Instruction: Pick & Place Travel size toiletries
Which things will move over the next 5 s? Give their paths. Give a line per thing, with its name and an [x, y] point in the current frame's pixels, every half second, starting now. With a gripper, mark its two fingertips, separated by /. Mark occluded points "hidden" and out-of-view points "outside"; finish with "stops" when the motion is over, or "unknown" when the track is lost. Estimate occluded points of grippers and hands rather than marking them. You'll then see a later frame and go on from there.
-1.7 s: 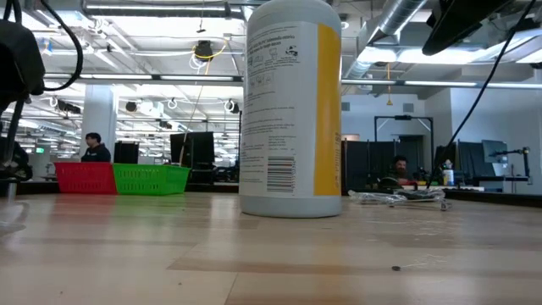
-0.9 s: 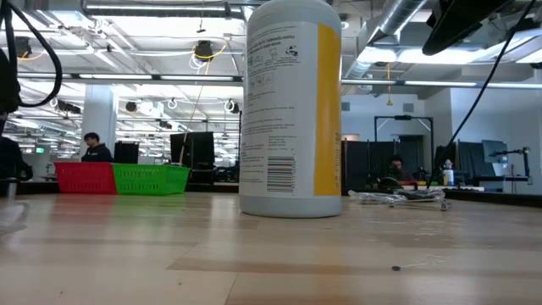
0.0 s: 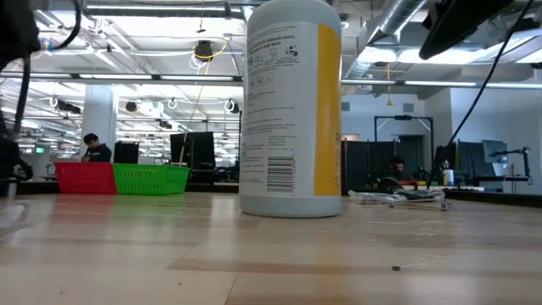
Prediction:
white wipe: hidden hidden hidden hidden hidden hidden hidden hidden [405, 7] [456, 29] [520, 58]
robot's right gripper: [426, 52]/[419, 60] [408, 56]/[402, 63] [359, 22]/[356, 33] outside/[318, 5] outside outside outside outside outside [486, 37]/[485, 38] outside

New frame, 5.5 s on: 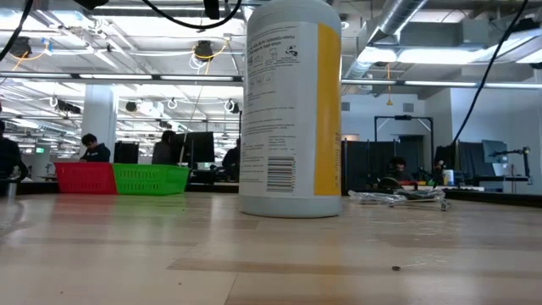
robot's right gripper: outside outside outside outside outside outside outside outside outside outside/[537, 98] [447, 114]/[450, 119]

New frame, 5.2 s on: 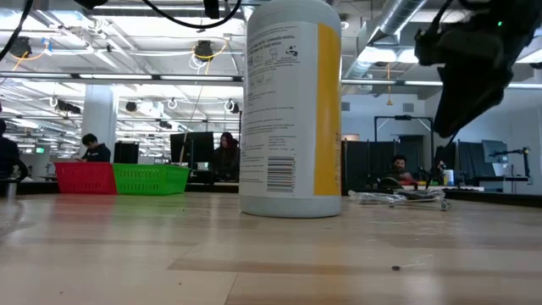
slim clear toiletry tube: [419, 204] [419, 204] [419, 204] [418, 204] [419, 204] [410, 184] [382, 126] [360, 42] hidden hidden hidden
robot's right gripper: [436, 133]/[441, 137] [423, 158]/[430, 162] [426, 190]/[433, 191] [428, 217]/[434, 215] [433, 217]/[435, 216] [422, 195]/[423, 194] [386, 121]/[387, 121] [343, 38]/[344, 40] outside outside outside

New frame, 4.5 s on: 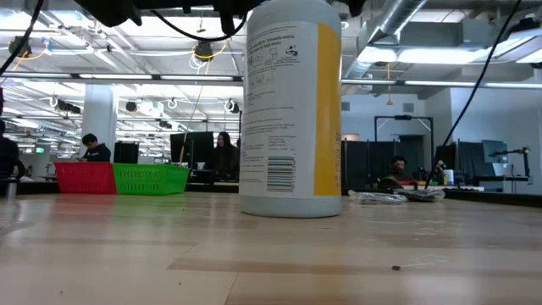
slim clear toiletry tube: hidden hidden hidden hidden [203, 42] [179, 87] [147, 122] [130, 143] [119, 161] hidden hidden
robot's left gripper: outside outside outside outside [208, 38]/[210, 37] [185, 84]/[188, 84] [153, 120]/[156, 120] [131, 145]/[133, 145] [124, 159]/[127, 160] [119, 163]/[122, 164] [118, 163]/[123, 164]
robot's right gripper: outside outside outside outside/[276, 7] [274, 3]/[278, 13] [277, 11]/[280, 21] [278, 14]/[281, 22] [280, 19]/[283, 27] [283, 24]/[286, 32] stops

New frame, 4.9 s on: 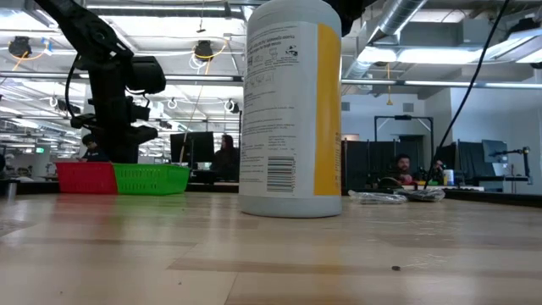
robot's left gripper: [118, 163]/[123, 164] [129, 149]/[134, 150] [150, 136]/[153, 136] [140, 137]/[142, 134] [81, 157]/[81, 152] [1, 173]/[0, 164] outside outside outside outside outside
robot's right gripper: [284, 26]/[287, 34] [284, 26]/[287, 34] [284, 26]/[287, 34] [284, 26]/[287, 34] [285, 27]/[288, 35] [285, 27]/[288, 35] [286, 29]/[289, 37] [289, 33]/[291, 41] [291, 36]/[293, 43] stops

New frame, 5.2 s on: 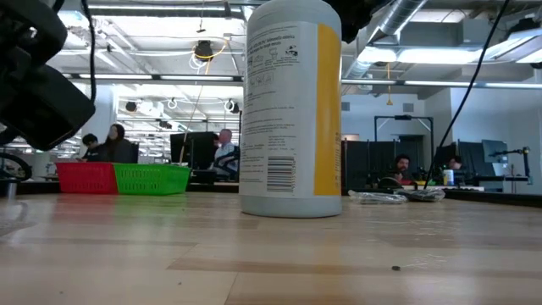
clear plastic toiletry packet: hidden hidden [2, 213] [3, 207] [35, 150] [77, 130] [106, 119] [100, 124] [91, 152] [40, 191] [40, 191]
robot's left gripper: outside outside outside outside [37, 140]/[38, 140] [88, 119]/[88, 119] [108, 110]/[108, 110] [103, 114]/[103, 114] [96, 121]/[96, 121] [105, 128]/[105, 128] [55, 159]/[59, 158]

